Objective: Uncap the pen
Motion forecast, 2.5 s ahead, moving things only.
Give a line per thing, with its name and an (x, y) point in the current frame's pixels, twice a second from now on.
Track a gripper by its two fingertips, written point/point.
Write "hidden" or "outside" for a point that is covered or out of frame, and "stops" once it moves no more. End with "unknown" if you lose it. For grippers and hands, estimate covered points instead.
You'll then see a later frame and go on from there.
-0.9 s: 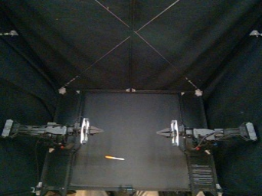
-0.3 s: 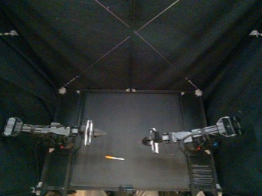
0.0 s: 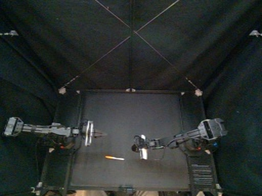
white pen with orange cap: (115, 158) (115, 158) (115, 158) (115, 160) (116, 160) (118, 145)
right gripper: (133, 149)/(133, 151) (126, 154)/(126, 159) (121, 156)/(122, 162) (120, 158)/(121, 161) (122, 158)/(122, 160) (124, 143)/(124, 145)

